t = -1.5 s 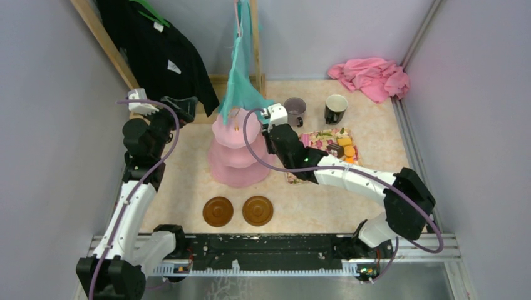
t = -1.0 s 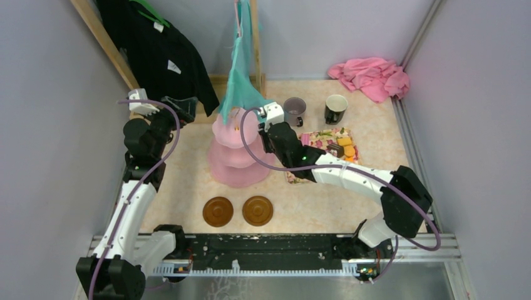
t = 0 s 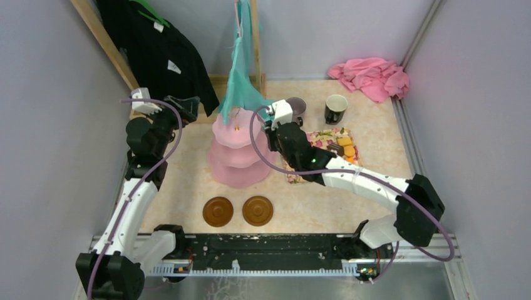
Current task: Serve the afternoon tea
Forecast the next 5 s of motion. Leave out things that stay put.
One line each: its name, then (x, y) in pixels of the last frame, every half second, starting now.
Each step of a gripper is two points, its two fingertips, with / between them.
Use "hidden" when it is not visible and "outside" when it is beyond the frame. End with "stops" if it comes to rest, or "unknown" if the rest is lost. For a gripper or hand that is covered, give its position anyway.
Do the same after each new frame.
pink-tipped tongs: hidden hidden (320, 168) (320, 169) (318, 166) (313, 159) (309, 155) (308, 154) (307, 153) (307, 151) (309, 149)
robot's left gripper: (180, 104)/(198, 97) (181, 104)/(198, 98) (187, 105)/(205, 99) (192, 106)/(210, 101) (194, 106)/(212, 101) stops
robot's right gripper: (267, 130)/(272, 128) (294, 138)/(299, 137) (315, 166)/(319, 165) (319, 179)/(323, 179) (317, 181)/(321, 181) (310, 178)/(315, 178) (306, 176)/(313, 176) (307, 177)/(314, 177) (308, 170)/(315, 170) (307, 165)/(314, 166) (308, 163)/(312, 163)

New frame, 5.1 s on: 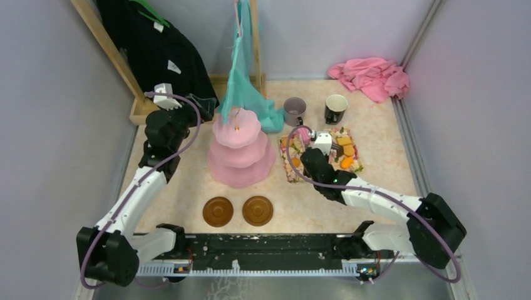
pink-tipped tongs: (310, 148) (294, 154) (278, 159) (260, 163) (248, 164) (241, 165) (246, 190) (254, 229) (261, 229) stops
pink cake slice: (304, 135) (286, 140) (267, 146) (251, 151) (240, 152) (233, 153) stops
robot's right gripper: (308, 161)/(313, 161) (303, 171)/(308, 170) (284, 177)/(289, 175) (268, 178)/(273, 175) (252, 177)/(257, 175) (247, 172)/(252, 170) (245, 172)/(253, 168) (249, 171)/(258, 167) (257, 188)/(266, 183) (260, 206)/(267, 201) (261, 212)/(267, 207)

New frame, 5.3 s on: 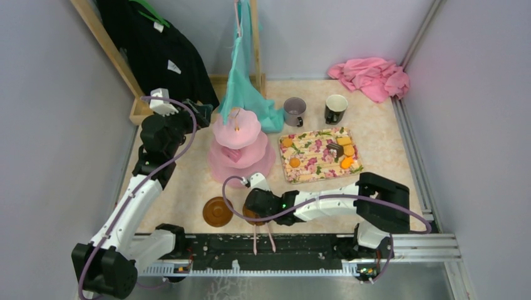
pink-tipped tongs: (262, 229) (269, 226) (272, 220) (273, 215) (275, 211) (275, 209) stops
robot's right gripper: (261, 211)/(263, 209) (263, 209)/(263, 209) (267, 197)/(267, 196) (258, 196)/(258, 196) (260, 197)/(261, 190) (256, 188)/(262, 178) (265, 172)/(267, 171) (271, 175)/(277, 179) (266, 187)/(270, 192) (267, 192)/(273, 200) (270, 192)/(276, 200)

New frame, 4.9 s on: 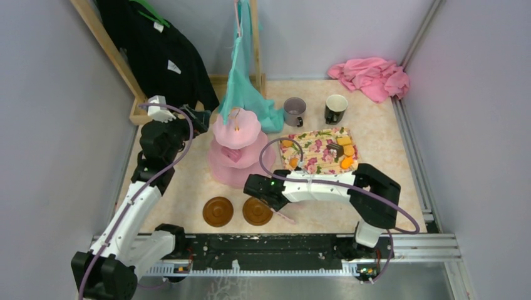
pink-tipped tongs: (277, 206) (278, 206) (279, 204) (282, 199) (286, 200) (287, 201) (287, 201) (286, 196) hidden (295, 185) (287, 193)
robot's right gripper: (270, 192)/(276, 200) (271, 190)/(277, 198) (273, 193)/(276, 197) (275, 192)/(276, 192) (287, 187)/(287, 188) (281, 180)/(289, 190) (277, 186)/(283, 193) (275, 188)/(276, 190) (279, 191)/(279, 191) (283, 185)/(283, 185) (278, 191)/(279, 191)

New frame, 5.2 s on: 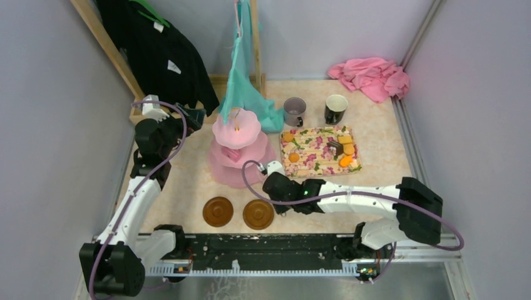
pink-tipped tongs: (282, 198) (280, 197) hidden (270, 190) (270, 188) (269, 189) (267, 191) (267, 191) (267, 190) (270, 190) (272, 185)
robot's right gripper: (275, 203)/(275, 203) (277, 206)/(277, 205) (275, 196)/(275, 196) (268, 198)/(275, 190) (267, 189)/(276, 180) (269, 194)/(281, 184) (271, 198)/(282, 187) (271, 198)/(282, 188) (271, 195)/(280, 188) (274, 194)/(280, 189) (276, 192)/(282, 187)

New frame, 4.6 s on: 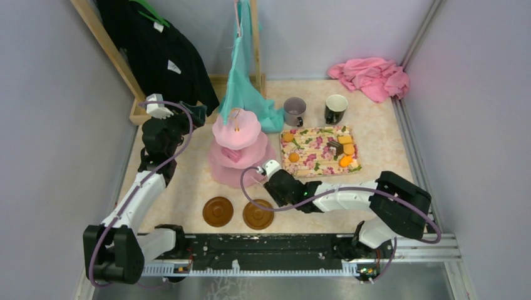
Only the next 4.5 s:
pink-tipped tongs: (271, 190) (272, 183) (286, 176) (293, 173) (300, 170) (302, 169) (303, 171) (301, 165) stops
robot's right gripper: (275, 194)/(281, 189) (276, 190)/(282, 185) (290, 183)/(296, 181) (305, 177)/(311, 175) (303, 179)/(309, 177) (302, 179)/(309, 177) (304, 181)/(312, 178) (302, 176)/(309, 173) (302, 175)/(309, 173) (301, 171)/(307, 169)

